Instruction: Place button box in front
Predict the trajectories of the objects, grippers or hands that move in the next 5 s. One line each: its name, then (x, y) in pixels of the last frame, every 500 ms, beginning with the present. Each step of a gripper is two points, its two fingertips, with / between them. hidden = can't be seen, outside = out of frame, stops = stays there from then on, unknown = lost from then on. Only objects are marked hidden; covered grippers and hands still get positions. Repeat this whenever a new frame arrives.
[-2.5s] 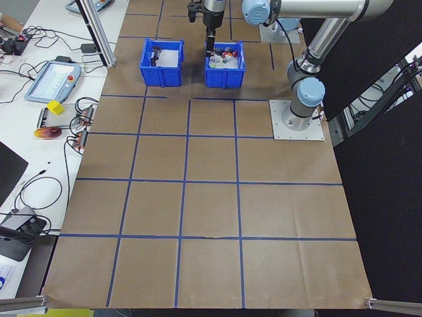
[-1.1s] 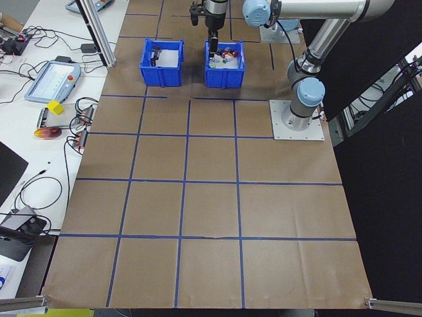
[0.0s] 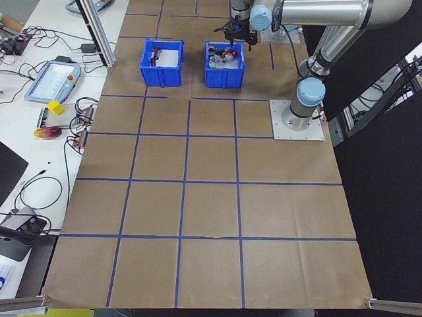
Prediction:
blue bin with colorful buttons: (224, 65) (224, 65) (224, 65) (223, 65) (222, 66) (222, 67) (219, 69) (216, 71) (211, 73) (189, 69) (169, 66)
blue bin with dark parts: (162, 63) (162, 63) (162, 63) (162, 63) (161, 63) (161, 63) (155, 49) (148, 31) (142, 14) (156, 7) (171, 1)
right gripper: (231, 47)/(250, 50) (234, 53)/(247, 55) (237, 58)/(244, 59) (238, 61)/(243, 62) (238, 61)/(242, 62) (238, 61)/(242, 62) (236, 64)/(240, 64) (233, 66)/(237, 67) (230, 69)/(234, 69) (207, 65)/(211, 66) (186, 62)/(190, 62)
left gripper: outside outside (162, 41)/(181, 40) (164, 44)/(181, 43) (168, 51)/(181, 50) (171, 57)/(181, 57) (168, 44)/(176, 44) (164, 26)/(170, 26) (159, 9)/(164, 9) outside outside

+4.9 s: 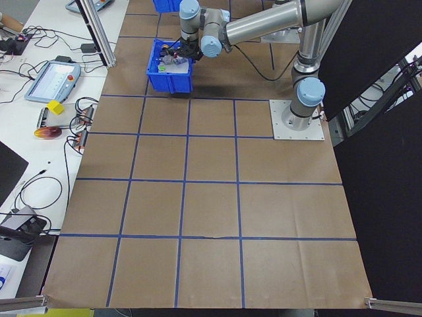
blue bin with colorful buttons: (170, 66) (163, 62) stops
blue bin with dark parts: (169, 1) (183, 2) (192, 3) (197, 4) (203, 11) (210, 19) (214, 27) (217, 37) (220, 46) (221, 50) (222, 52)
right gripper: (187, 62)/(191, 63) (179, 58)/(184, 59) (175, 58)/(183, 59) (173, 59)/(187, 62) (180, 57)/(187, 57) (187, 55)/(188, 51) (189, 54)/(188, 49) (187, 53)/(186, 48) (184, 52)/(184, 47) (181, 51)/(181, 46) (178, 50)/(179, 45)
left gripper: outside outside outside outside outside (228, 18)/(232, 18) (230, 23)/(234, 23) (233, 32)/(236, 32) (235, 41)/(239, 41) (237, 45)/(241, 45) (237, 47)/(242, 47)

